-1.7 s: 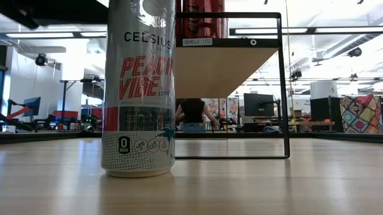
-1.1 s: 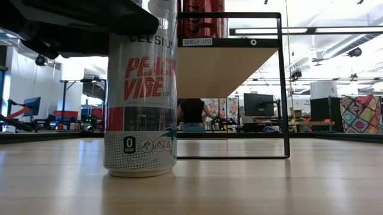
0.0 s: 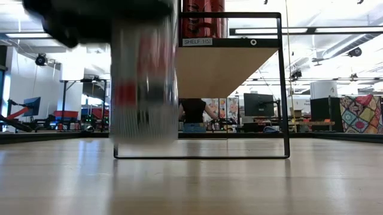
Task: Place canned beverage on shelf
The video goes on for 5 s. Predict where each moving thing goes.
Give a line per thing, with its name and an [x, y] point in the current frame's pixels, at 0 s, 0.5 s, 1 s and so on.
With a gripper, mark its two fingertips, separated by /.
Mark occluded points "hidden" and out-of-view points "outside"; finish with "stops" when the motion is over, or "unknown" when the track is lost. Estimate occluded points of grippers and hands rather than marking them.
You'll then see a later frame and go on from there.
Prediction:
white Celsius Peach Vibe can: [145, 62] hidden hidden hidden hidden hidden hidden hidden hidden hidden [241, 11]
robot's left gripper: [162, 40]/[172, 24] outside outside outside outside outside outside outside outside outside outside
robot's right gripper: outside outside outside outside outside outside outside outside outside outside outside/[234, 2]

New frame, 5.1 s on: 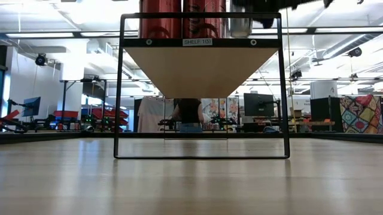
white Celsius Peach Vibe can: [241, 11] [242, 30] [238, 40] [235, 43] [235, 43] [234, 45] stops
robot's right gripper: [233, 2]/[234, 12] [234, 34]/[236, 43] [227, 46]/[230, 53] [224, 51]/[227, 58] [224, 53]/[227, 59] [222, 58]/[225, 64] [222, 59]/[225, 65] [221, 57]/[225, 66] [221, 55]/[225, 63] [220, 52]/[224, 60] [221, 49]/[224, 57]

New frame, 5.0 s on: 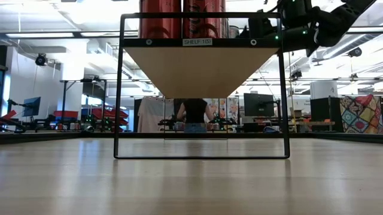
robot's right gripper: [221, 49]/[224, 57] [218, 40]/[222, 49] [216, 35]/[220, 43] [215, 27]/[219, 35] [218, 5]/[221, 16] [239, 23]/[242, 29] [247, 52]/[247, 52] [242, 55]/[242, 55] [237, 53]/[238, 54] [233, 55]/[233, 55] [232, 54]/[232, 54]

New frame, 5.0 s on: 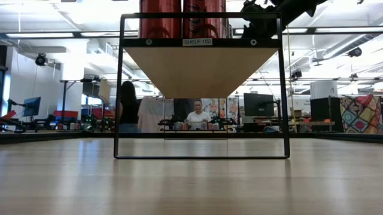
robot's right gripper: [232, 54]/[232, 54] [236, 45]/[236, 45] [246, 19]/[246, 19] outside outside outside outside outside outside outside outside

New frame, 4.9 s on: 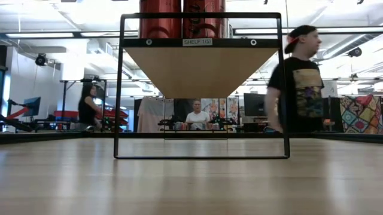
red and blue can: hidden hidden hidden [313, 8] [279, 12] [259, 18] [257, 31] [265, 7] hidden hidden hidden
robot's right gripper: outside outside outside outside/[324, 8] outside/[291, 15] [260, 9]/[268, 23] [260, 15]/[265, 31] outside/[273, 12] outside outside outside

